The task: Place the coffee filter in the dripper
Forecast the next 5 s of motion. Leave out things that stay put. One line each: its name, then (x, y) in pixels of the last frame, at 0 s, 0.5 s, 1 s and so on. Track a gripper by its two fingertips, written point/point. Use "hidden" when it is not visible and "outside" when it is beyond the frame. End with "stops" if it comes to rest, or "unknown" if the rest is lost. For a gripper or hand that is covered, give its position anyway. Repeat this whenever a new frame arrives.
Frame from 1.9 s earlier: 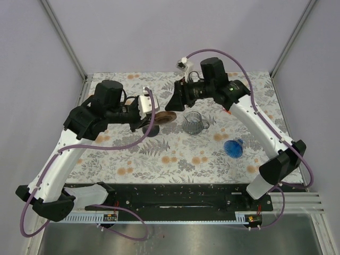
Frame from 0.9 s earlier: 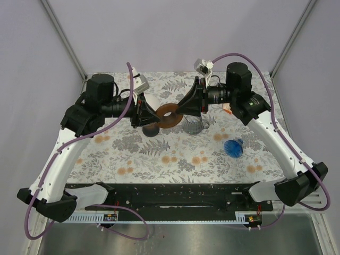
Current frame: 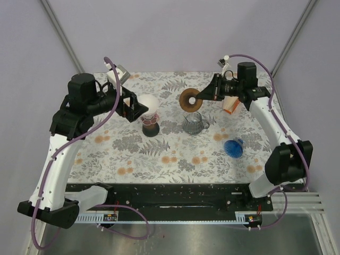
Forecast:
brown wooden ring: (191, 100) (191, 106) (193, 110) (195, 112) (195, 111) (195, 106) (195, 100) (195, 101) (195, 103) (195, 105) (188, 111)
glass carafe: (194, 123) (194, 123) (194, 123) (190, 124) (187, 125) (184, 126) stops
robot's left gripper: (134, 94)/(148, 107) (135, 97)/(149, 110) (136, 97)/(150, 110) (136, 97)/(150, 110) (136, 98)/(150, 111) (139, 100)/(152, 112) (140, 101)/(152, 113) (140, 101)/(152, 113) stops
robot's right gripper: (197, 97)/(197, 97) (197, 103)/(198, 103) (200, 108)/(200, 108) (200, 111)/(202, 113) (200, 114)/(202, 116) (197, 115)/(199, 116) (199, 115)/(204, 117) (197, 97)/(209, 98) (198, 104)/(204, 104) (201, 106)/(205, 105) (204, 92)/(209, 92)

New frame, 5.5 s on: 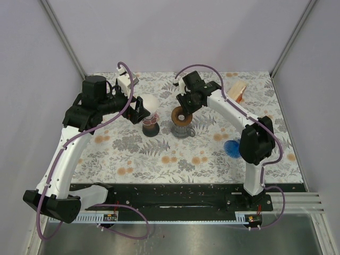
blue ribbed dripper: (234, 148) (234, 148) (234, 148) (234, 148) (234, 148) (231, 146) (227, 143) (224, 141) (209, 119) (188, 111) (177, 112)
robot's right gripper: (186, 114)/(190, 111) (186, 118)/(190, 115) (182, 118)/(193, 110) (205, 116)/(220, 105) (231, 144)/(242, 130) (235, 145)/(239, 138) (238, 143)/(238, 143) (230, 134)/(230, 134) (221, 115)/(221, 115) (192, 108)/(192, 108) (185, 114)/(185, 114)

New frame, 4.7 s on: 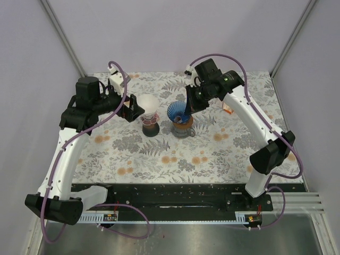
blue ribbed dripper: (178, 113) (176, 112) (177, 113) (179, 114) (183, 115) (183, 112) (183, 111) (184, 109) (185, 104) (180, 92) (172, 81)
robot's left gripper: (130, 99)/(144, 110) (146, 104)/(158, 113) (164, 104)/(174, 111) (176, 108)/(176, 108) (177, 110)/(178, 110) (178, 108)/(178, 108) (177, 107)/(177, 107) (178, 105)/(178, 105) (180, 101)/(180, 101) (174, 84)/(174, 84) (165, 76)/(165, 76)
robot's right gripper: (186, 113)/(186, 113) (184, 114)/(184, 114) (185, 116)/(185, 116) (188, 116)/(188, 116) (191, 113)/(195, 112) (194, 109)/(194, 109) (192, 109)/(192, 109) (193, 108)/(193, 108) (191, 103)/(198, 103) (209, 100)/(223, 100) (194, 128)/(204, 124)

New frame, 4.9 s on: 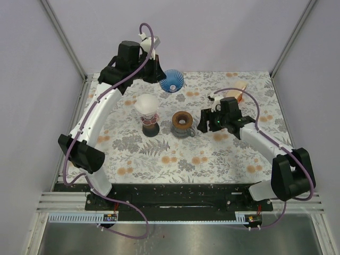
brown wooden ring: (183, 120) (184, 122) (186, 123) (188, 127) (195, 130) stops
glass carafe: (182, 127) (184, 129) (186, 131) (188, 135) (194, 138) stops
blue ribbed dripper: (172, 81) (172, 82) (172, 83) (174, 89) (178, 96) (179, 100) (181, 107) (189, 116) (194, 119) (195, 121) (194, 124)
robot's left gripper: (165, 76)/(166, 76) (166, 78)/(166, 78) (166, 79)/(166, 79) (167, 84)/(167, 84) (173, 91)/(173, 91) (174, 96)/(174, 96) (176, 102)/(176, 102) (185, 112)/(185, 112) (189, 114)/(189, 114) (189, 119)/(189, 119) (188, 122)/(188, 122)
robot's right gripper: (198, 128)/(208, 125) (190, 132)/(197, 128) (191, 133)/(193, 132) (195, 142)/(197, 141) (196, 146)/(205, 142) (195, 147)/(211, 139) (197, 126)/(214, 120) (197, 112)/(207, 111) (202, 118)/(204, 118) (204, 120)/(204, 120) (203, 124)/(203, 124)

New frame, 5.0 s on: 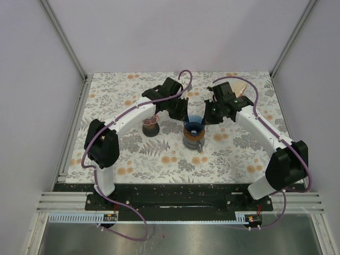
robot's left gripper: (188, 122)/(188, 122) (189, 123)/(189, 123) (189, 123)/(189, 123) (191, 118)/(198, 121) (187, 112)/(197, 117) (162, 89)/(174, 101) (136, 94)/(149, 101) (139, 96)/(151, 103) stops
robot's right gripper: (203, 124)/(203, 124) (203, 125)/(203, 125) (203, 125)/(203, 125) (200, 126)/(205, 127) (201, 115)/(210, 114) (235, 89)/(244, 91) (235, 82)/(239, 83) (235, 88)/(239, 89) (234, 94)/(236, 94) (235, 95)/(235, 95) (237, 87)/(237, 87)

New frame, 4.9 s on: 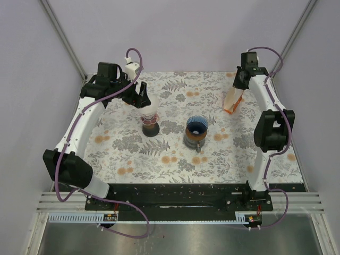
white paper coffee filter: (232, 97) (223, 100) (200, 108) (181, 118) (177, 117) (175, 116) (173, 115) (170, 110) (167, 103) (166, 99) (166, 98)
robot's left gripper: (138, 96)/(150, 103) (137, 95)/(149, 102) (136, 85)/(148, 93) (159, 88)/(171, 102) (164, 102)/(176, 114) (167, 110)/(176, 119) (170, 114)/(170, 114) (168, 113)/(168, 113) (164, 100)/(164, 100) (164, 95)/(164, 95) (164, 95)/(164, 95)
robot's right gripper: (237, 87)/(237, 87) (224, 85)/(224, 85) (200, 103)/(200, 103) (184, 119)/(184, 119) (176, 121)/(176, 121) (176, 120)/(176, 120) (175, 118)/(175, 118) (173, 120)/(168, 115) (168, 111)/(180, 90) (168, 93)/(185, 88) (170, 95)/(178, 94)

